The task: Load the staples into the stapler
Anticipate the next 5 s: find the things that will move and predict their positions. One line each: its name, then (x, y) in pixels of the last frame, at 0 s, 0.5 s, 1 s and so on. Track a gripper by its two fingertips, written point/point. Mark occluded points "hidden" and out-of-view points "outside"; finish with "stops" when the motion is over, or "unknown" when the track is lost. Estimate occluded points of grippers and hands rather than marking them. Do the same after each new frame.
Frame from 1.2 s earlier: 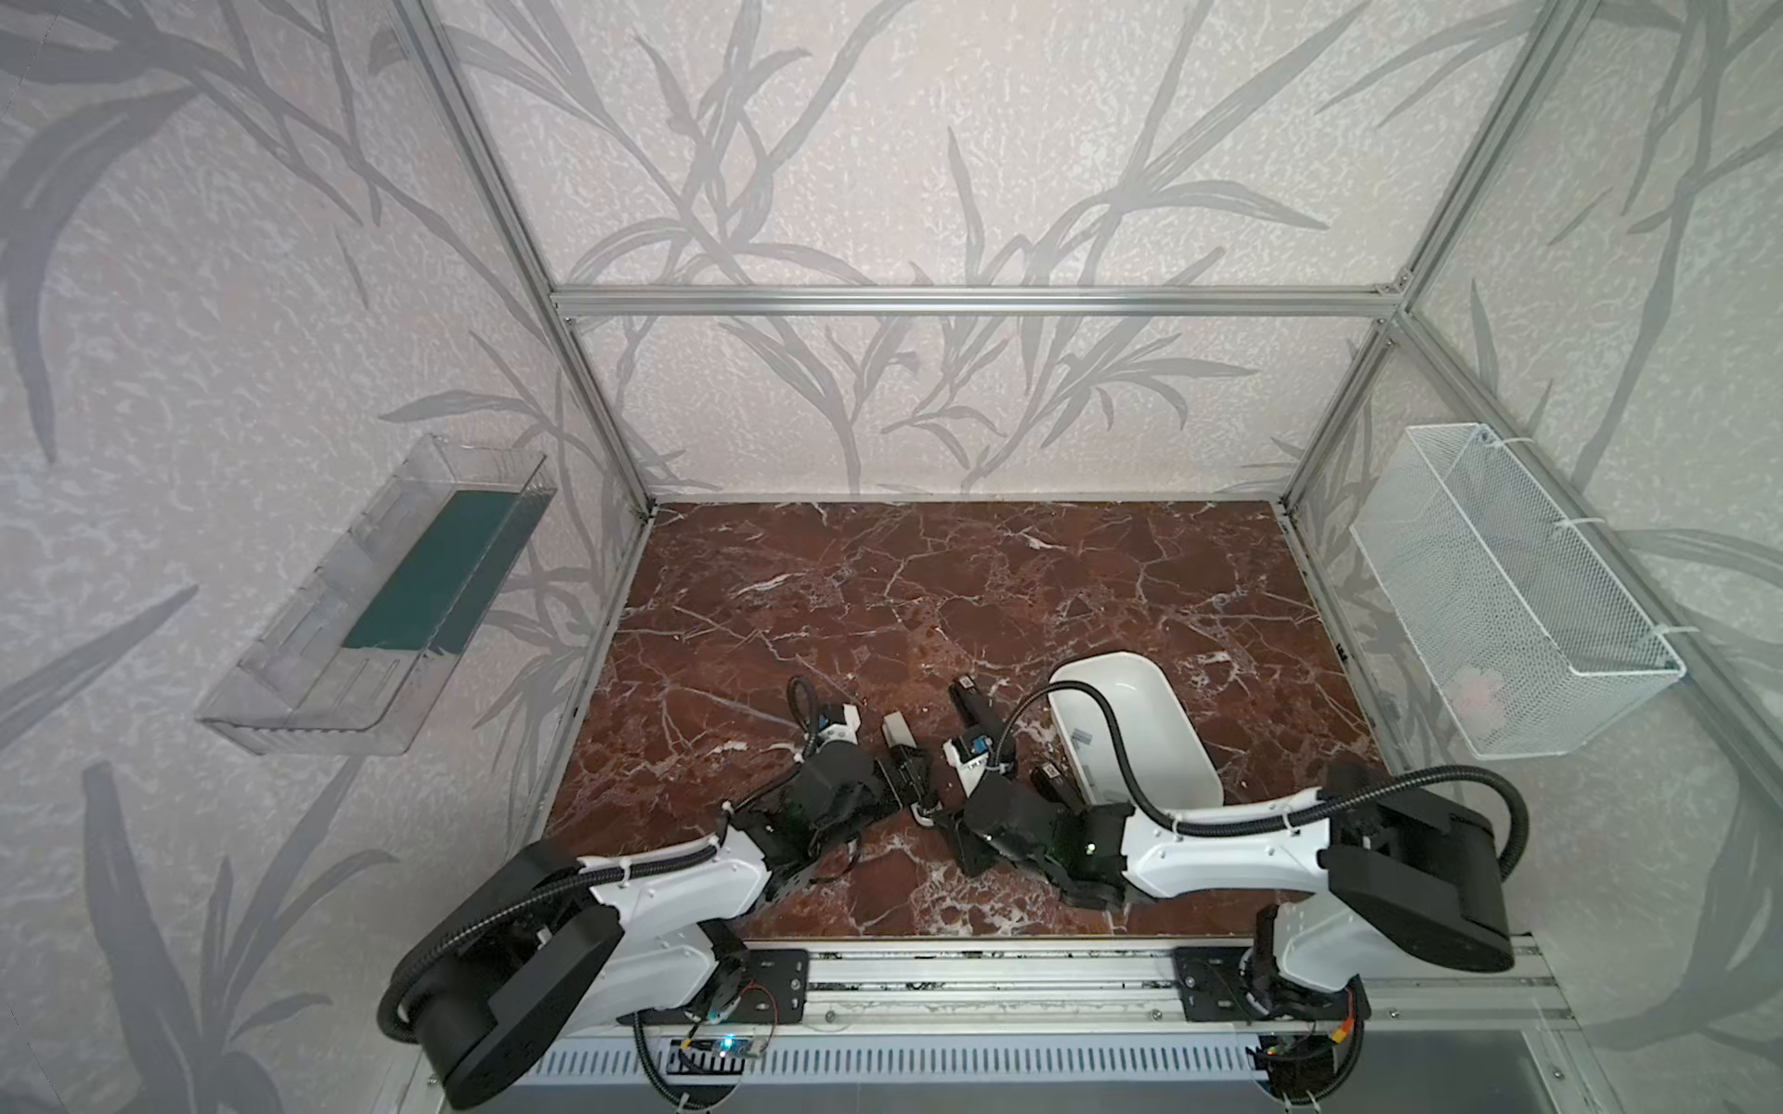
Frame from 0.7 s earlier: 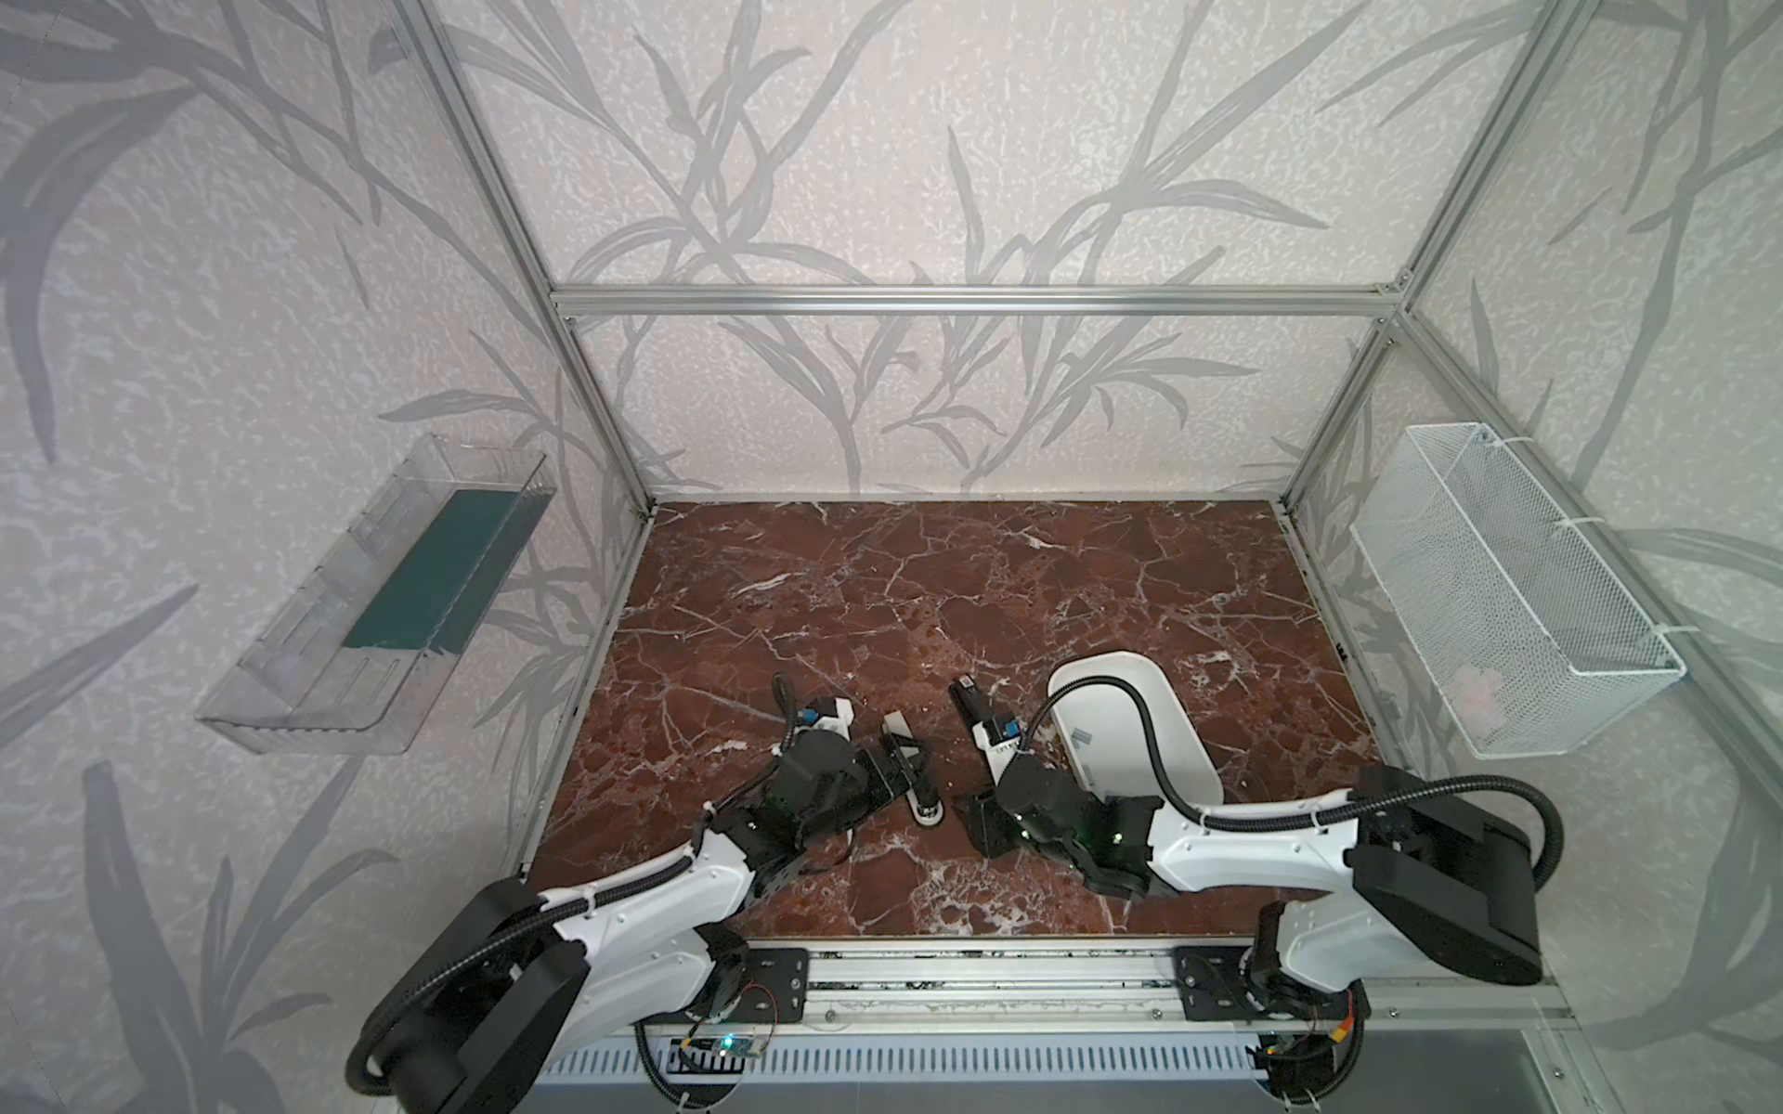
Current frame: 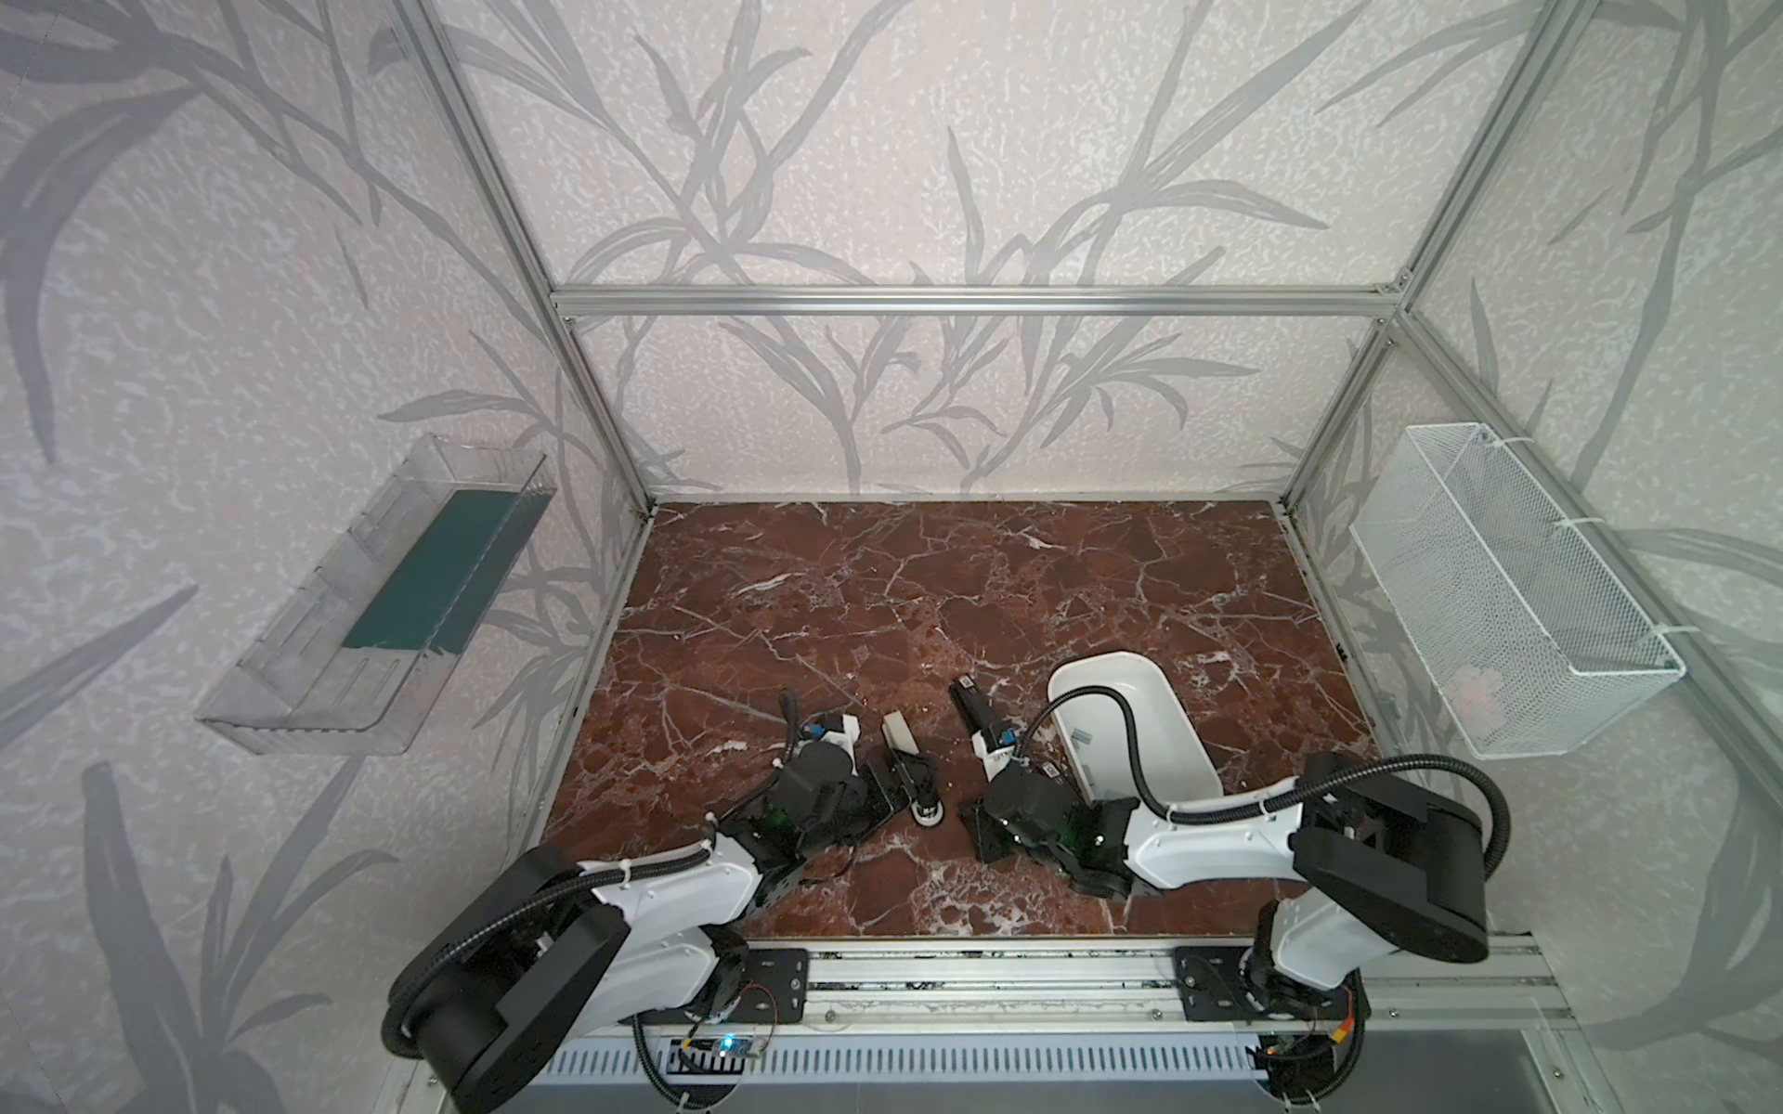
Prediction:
beige and black stapler: (911, 769) (917, 766) (917, 766) (920, 764) (931, 757) (942, 752) stops
robot's left gripper: (904, 795)/(936, 767) (913, 782)/(940, 758) (907, 785)/(936, 760) (930, 778)/(953, 756) (944, 773)/(959, 759) (948, 769)/(961, 759) (950, 769)/(963, 758) (940, 757)/(963, 740) (895, 730)/(940, 712) (812, 672)/(881, 665) (693, 647)/(764, 629)
robot's right gripper: (958, 809)/(973, 804) (948, 805)/(963, 800) (948, 807)/(963, 801) (950, 807)/(965, 801) (951, 802)/(967, 797) (968, 795)/(983, 791) (970, 796)/(985, 791) (972, 792)/(987, 788) (973, 792)/(990, 787) (1018, 652)/(1062, 646) (1225, 656)/(1297, 669)

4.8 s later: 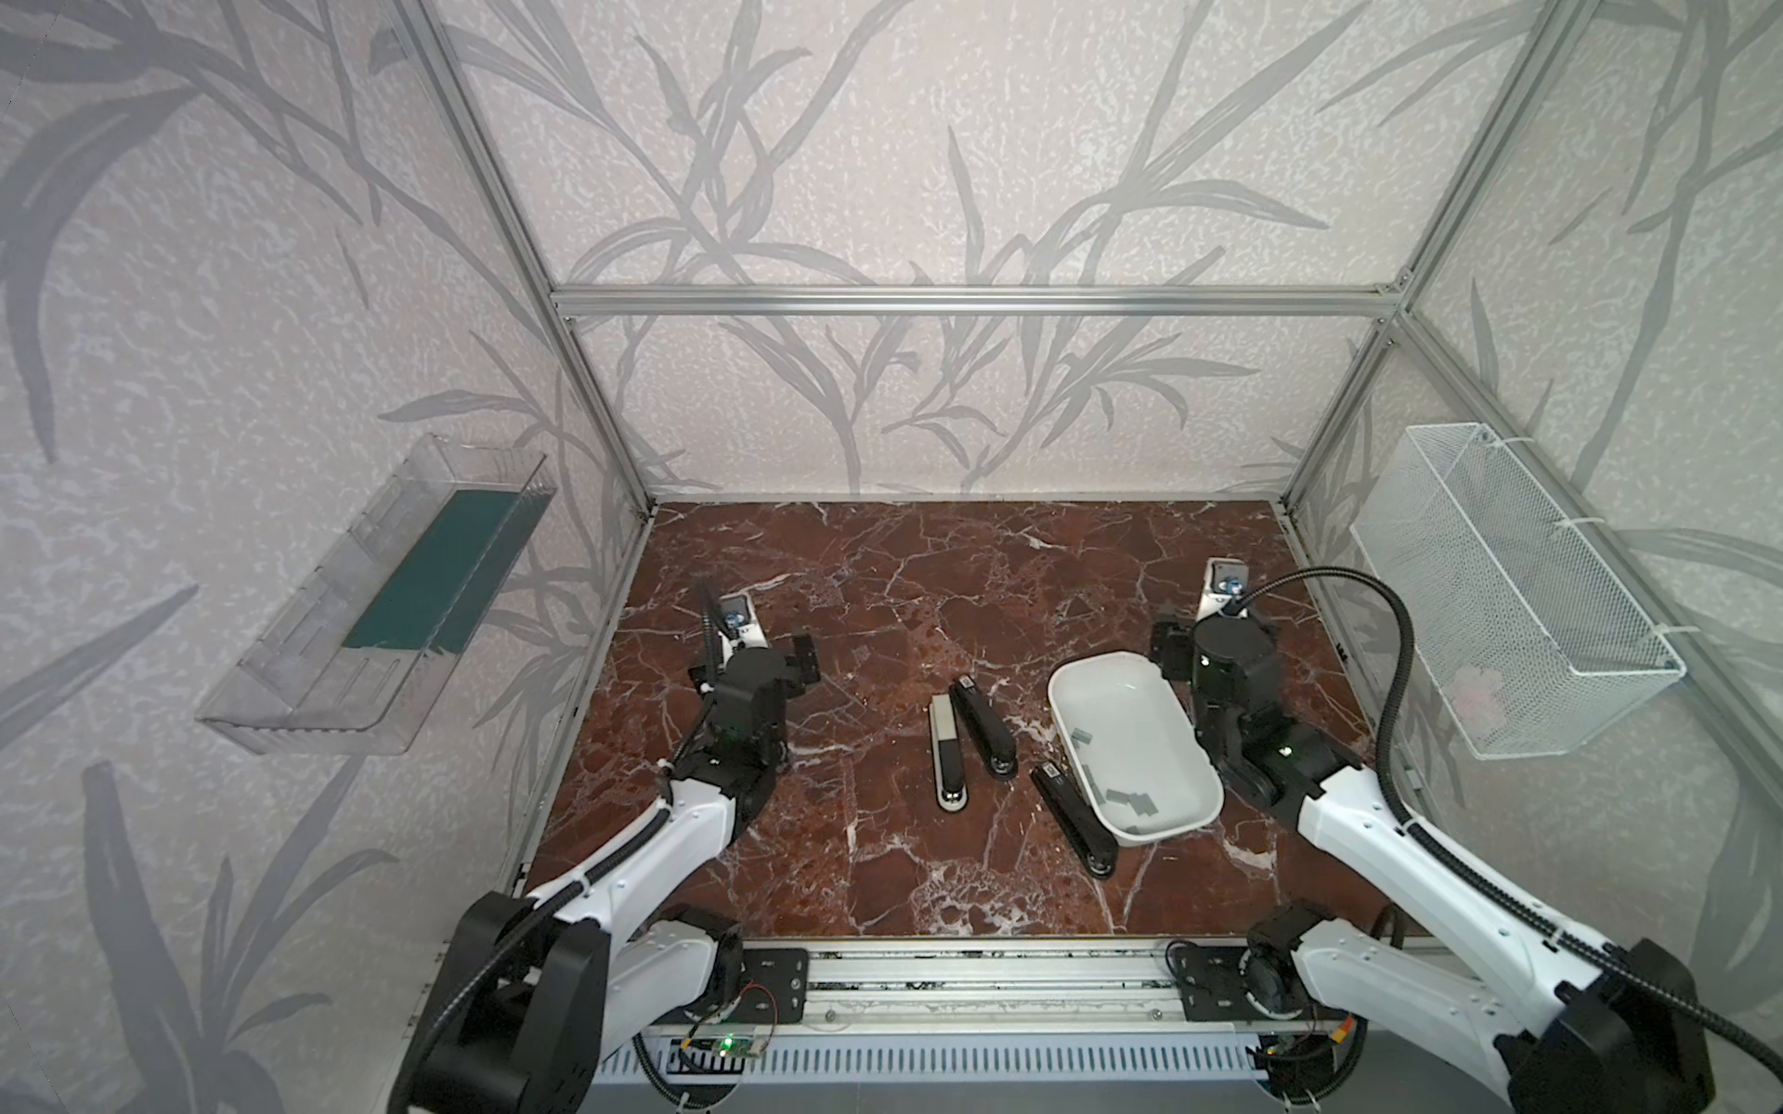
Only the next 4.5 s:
robot's left gripper: (721, 639)/(792, 624) (681, 662)/(750, 642) (688, 654)/(754, 639) stops
robot's right gripper: (1172, 602)/(1242, 609) (1184, 673)/(1250, 676) (1148, 647)/(1211, 641) (1143, 645)/(1207, 638) (1143, 645)/(1207, 638) (1143, 645)/(1207, 638) (1143, 646)/(1206, 638) (1140, 645)/(1203, 635) (1134, 647)/(1197, 636) (1144, 632)/(1209, 625)

